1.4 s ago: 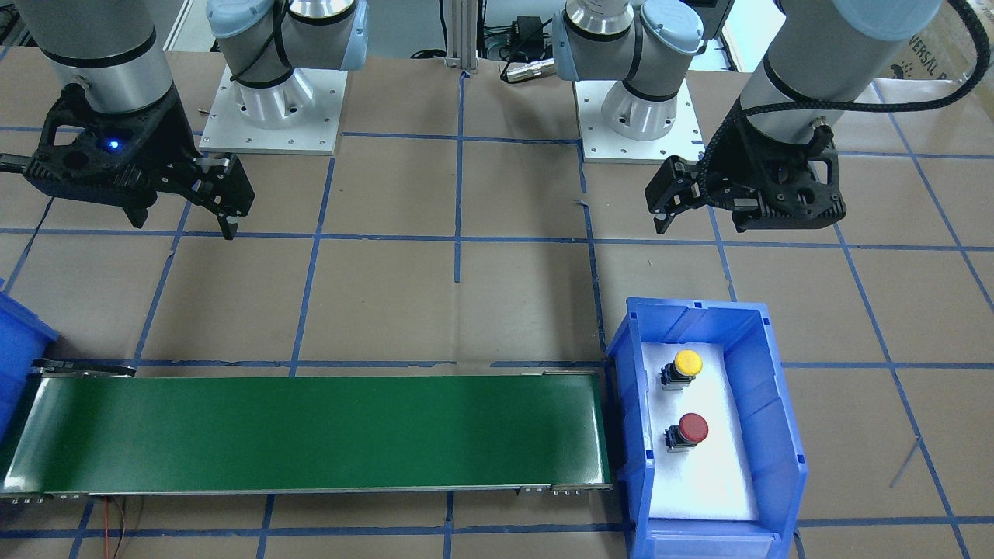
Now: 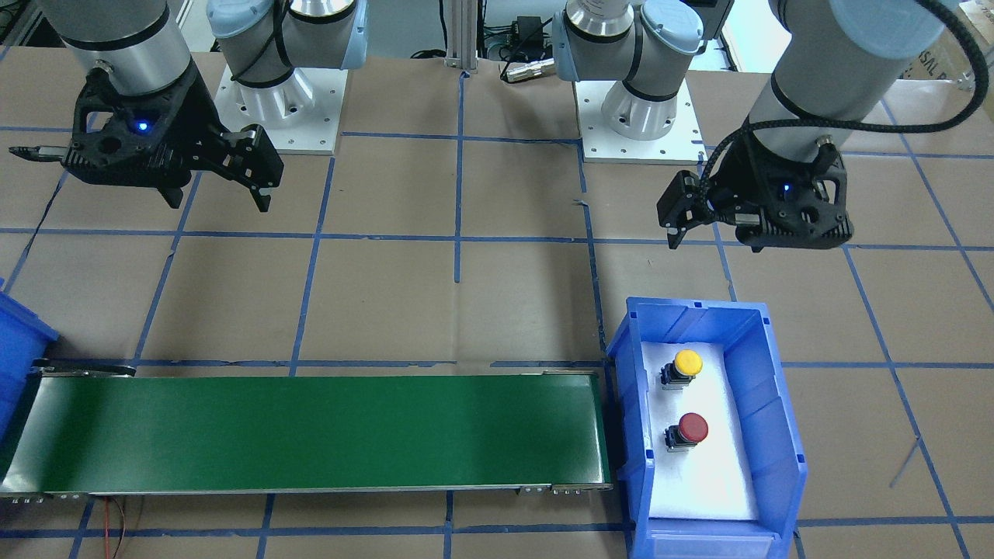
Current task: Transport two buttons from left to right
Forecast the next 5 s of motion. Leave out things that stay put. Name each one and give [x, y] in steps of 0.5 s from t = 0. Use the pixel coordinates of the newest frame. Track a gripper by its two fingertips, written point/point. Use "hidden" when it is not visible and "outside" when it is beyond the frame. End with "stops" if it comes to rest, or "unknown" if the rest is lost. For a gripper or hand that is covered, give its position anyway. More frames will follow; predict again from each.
yellow push button: [682, 368] [682, 368] [682, 368] [682, 368] [684, 369] [690, 371] [697, 373] [675, 371] [637, 367] [588, 408] [577, 417]
robot's left gripper: [749, 247]/[673, 245] [756, 331]/[687, 329] [734, 364]/[671, 363] [724, 372]/[665, 372] [711, 368]/[658, 368] [703, 369]/[662, 369] [704, 375]/[677, 375] [729, 371]/[699, 371] [647, 367]/[615, 369] [596, 410]/[565, 412] [588, 417]/[559, 419]
robot's right gripper: [262, 206]/[182, 203] [266, 184]/[187, 181] stops

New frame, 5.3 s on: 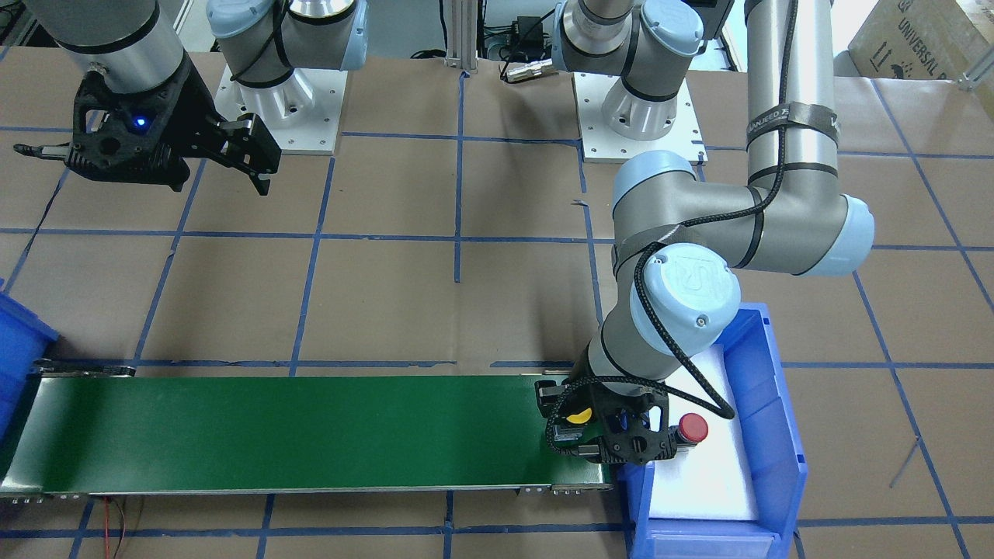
yellow push button: [575, 419] [563, 420] [551, 421] [541, 421] [531, 421] [521, 421] [512, 421] [502, 421] [493, 421] [484, 421] [475, 421]
robot's left gripper: [588, 417]/[558, 419] [603, 412]/[545, 414] [622, 401]/[553, 402] [709, 389]/[638, 390] [741, 356]/[673, 355] [750, 349]/[683, 346] [751, 384]/[686, 389] [748, 433]/[686, 438] [723, 433]/[669, 436] [711, 431]/[672, 433] [713, 432]/[687, 433]

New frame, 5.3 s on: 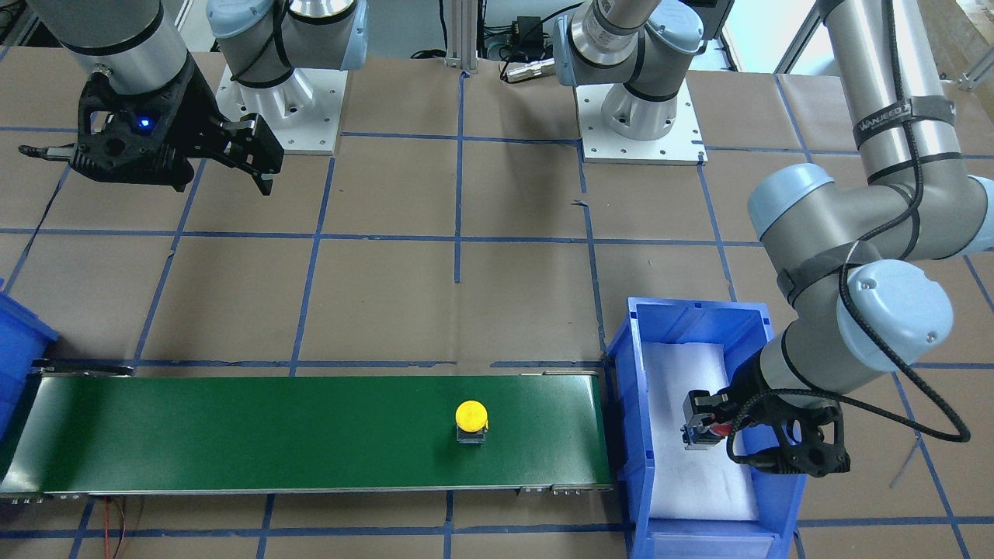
yellow push button: [471, 421] [462, 421] [454, 421] [446, 421] [436, 421] [427, 421] [419, 421] [408, 422] [398, 422] [389, 422] [380, 422]
red push button: [708, 429] [659, 420] [610, 412] [561, 404] [563, 408] [562, 408] [561, 408] [552, 408] [542, 408] [535, 408] [526, 409]
robot's left gripper: [724, 427]/[697, 428] [716, 390]/[686, 391] [609, 384]/[579, 384] [571, 401]/[542, 401] [578, 405]/[550, 405] [581, 406]/[547, 407] [605, 401]/[537, 402] [658, 304]/[587, 307] [702, 190]/[631, 194] [737, 197]/[665, 202] [737, 202]/[665, 204]
robot's right gripper: [266, 187]/[188, 185] [260, 187]/[181, 185] [239, 187]/[156, 184] [229, 216]/[143, 212] [217, 260]/[129, 255] [208, 289]/[120, 295] [181, 321]/[95, 356] [160, 358]/[94, 412] [142, 377]/[96, 442] [143, 388]/[111, 456] [143, 390]/[110, 458]

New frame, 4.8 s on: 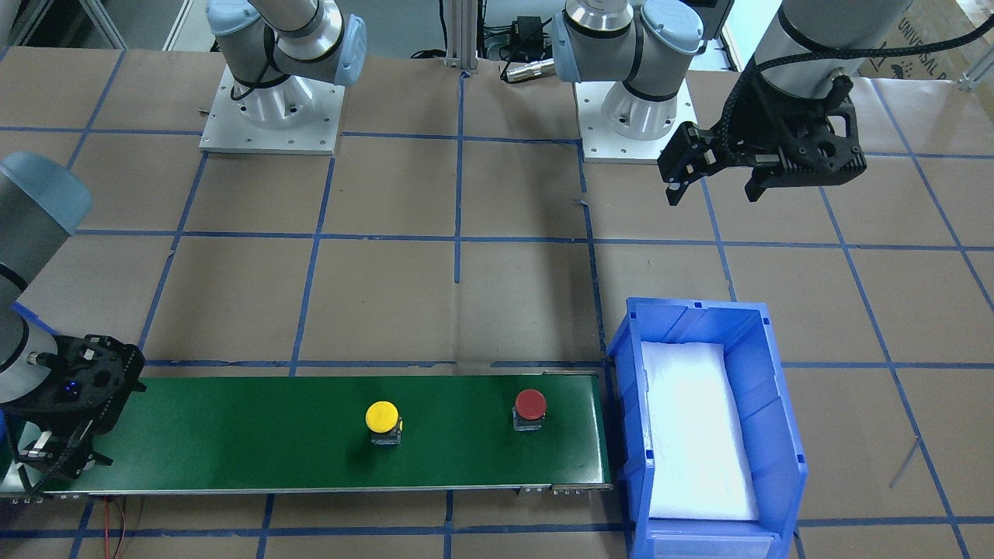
yellow push button: [384, 422] [372, 422] [363, 422] [354, 422] [340, 422] [330, 422] [319, 422] [308, 422] [298, 422] [287, 422] [277, 423]
red push button: [530, 408] [518, 409] [509, 410] [502, 410] [488, 410] [478, 410] [468, 410] [458, 410] [448, 411] [438, 411] [428, 411]
robot's right gripper: [141, 391]/[109, 458] [145, 392]/[112, 459] [143, 394]/[110, 461] [144, 394]/[110, 461] [142, 395]/[109, 462] [142, 396]/[107, 464] [141, 396]/[106, 464] [142, 396]/[107, 463] [145, 396]/[110, 462] [143, 390]/[115, 455] [166, 380]/[140, 445]

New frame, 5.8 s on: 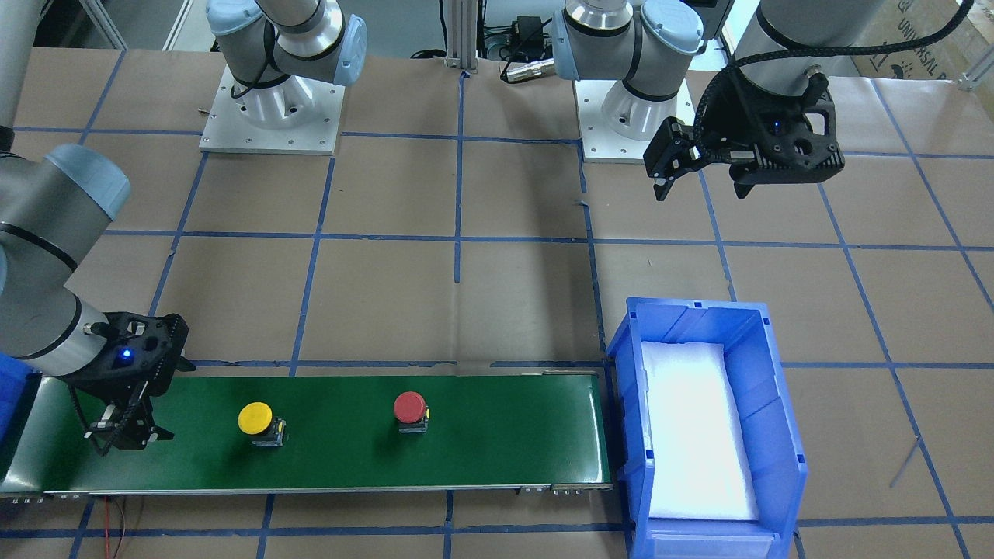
yellow push button: [261, 424] [250, 424] [239, 424] [229, 424] [219, 424] [209, 424] [198, 424] [189, 422] [183, 416] [128, 408] [50, 399]
red push button: [412, 411] [400, 411] [390, 411] [381, 411] [370, 413] [359, 413] [349, 413] [338, 413] [328, 413] [318, 413] [308, 413]
robot's right gripper: [192, 370]/[171, 433] [191, 378]/[174, 440] [179, 384]/[158, 447] [189, 385]/[165, 448] [192, 385]/[167, 447] [196, 383]/[172, 443] [201, 382]/[178, 441] [202, 384]/[180, 441] [200, 388]/[181, 440] [190, 406]/[181, 428] [62, 405]/[46, 428]

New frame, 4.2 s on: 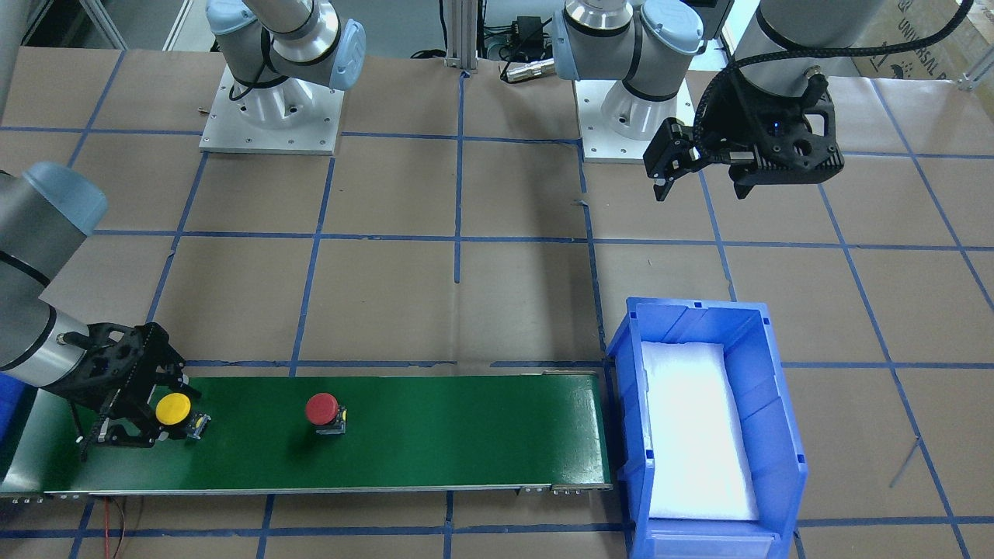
yellow push button: [182, 415] [104, 406] [26, 396] hidden hidden hidden hidden hidden hidden hidden hidden
red push button: [325, 413] [315, 413] [305, 413] [292, 413] [280, 413] [269, 413] [257, 413] [246, 413] [235, 413] [224, 413] [214, 413]
robot's right gripper: [199, 394]/[183, 436] [171, 409]/[162, 432] outside outside outside outside outside outside outside [23, 355]/[1, 424] [127, 364]/[111, 429]

